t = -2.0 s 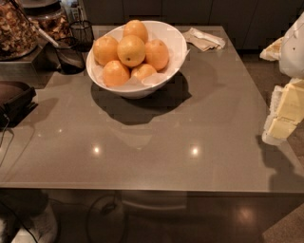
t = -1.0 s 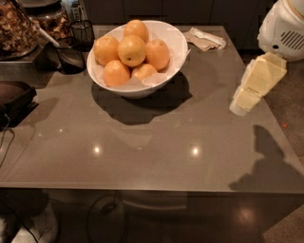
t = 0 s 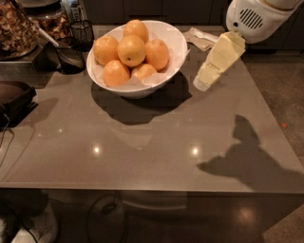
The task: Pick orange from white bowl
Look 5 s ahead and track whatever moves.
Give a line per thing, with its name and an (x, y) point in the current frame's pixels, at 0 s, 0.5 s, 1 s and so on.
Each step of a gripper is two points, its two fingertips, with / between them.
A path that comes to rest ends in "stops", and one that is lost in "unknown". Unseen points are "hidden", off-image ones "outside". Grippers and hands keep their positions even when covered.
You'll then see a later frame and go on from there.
robot gripper: (200, 86)/(233, 25) (179, 80)/(213, 20) (159, 73)/(194, 16) (131, 56)/(164, 8) (125, 53)/(161, 9) (119, 50)/(157, 11) (111, 47)/(151, 14) (112, 49)/(150, 19) (116, 52)/(149, 26) (120, 53)/(151, 28) (121, 54)/(148, 32)

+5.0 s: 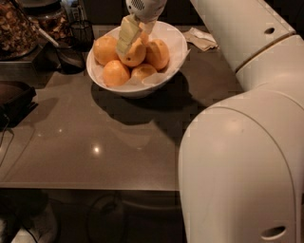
orange: (132, 51) (132, 51) (132, 51) (132, 51) (132, 51) (132, 51) (132, 51) (127, 46) (123, 41) (123, 44) (123, 48)
robot gripper: (121, 54)/(148, 32) (121, 55)/(145, 40) (121, 57)/(144, 41) (121, 60)/(143, 43) (122, 61)/(142, 43) (123, 63)/(141, 44) (123, 63)/(141, 44) (119, 57)/(138, 38) (114, 51)/(134, 32) (114, 55)/(134, 35) (113, 59)/(134, 38)

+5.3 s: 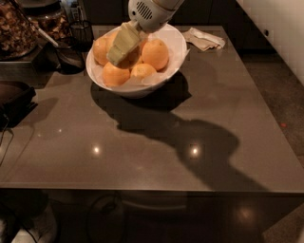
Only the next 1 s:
orange: (123, 50) (124, 60) (124, 70)
robot gripper: (113, 62)/(134, 40) (112, 73)/(134, 48) (111, 84)/(133, 56)

